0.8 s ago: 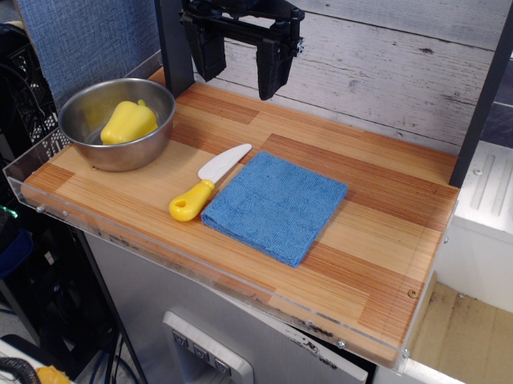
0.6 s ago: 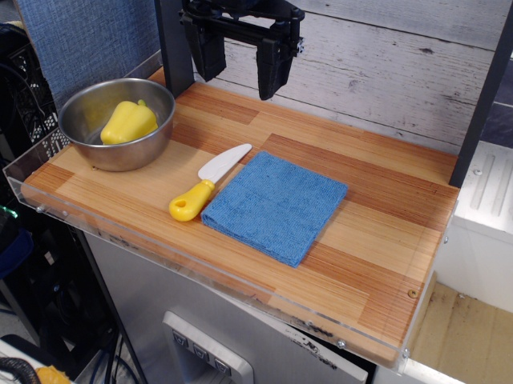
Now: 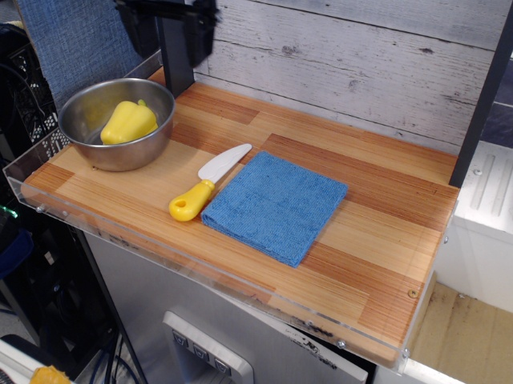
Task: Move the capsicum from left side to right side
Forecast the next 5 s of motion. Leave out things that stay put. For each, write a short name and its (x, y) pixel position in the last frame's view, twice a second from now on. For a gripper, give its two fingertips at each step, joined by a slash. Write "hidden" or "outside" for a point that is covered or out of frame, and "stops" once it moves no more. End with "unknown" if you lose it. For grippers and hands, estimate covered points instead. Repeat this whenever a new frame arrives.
yellow capsicum: (129, 124) (128, 124) (123, 123) (118, 123) (118, 122) (103, 86) (120, 71) (217, 126) (324, 185) (357, 205) (343, 204)
black robot gripper: (144, 54)/(197, 65) (79, 46)/(126, 55) (85, 82)/(132, 92) (92, 117)/(138, 130) (92, 126)/(138, 139) (77, 96)/(127, 106) (91, 80)/(148, 94) (183, 131)/(244, 154) (285, 188)/(350, 215) (318, 208)/(381, 234) (309, 207)/(366, 232)

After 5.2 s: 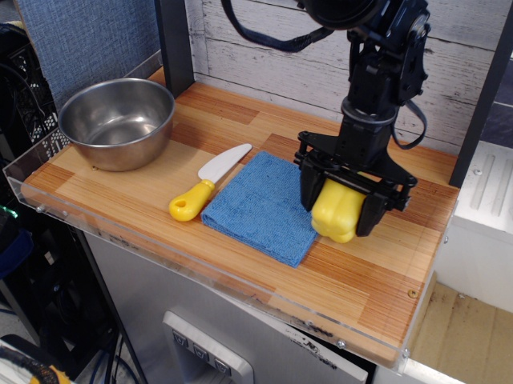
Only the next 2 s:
black robot gripper: (308, 209)/(362, 235) (305, 207)/(357, 237) (303, 207)/(352, 238) (306, 210)/(359, 237) (309, 212)/(367, 236)

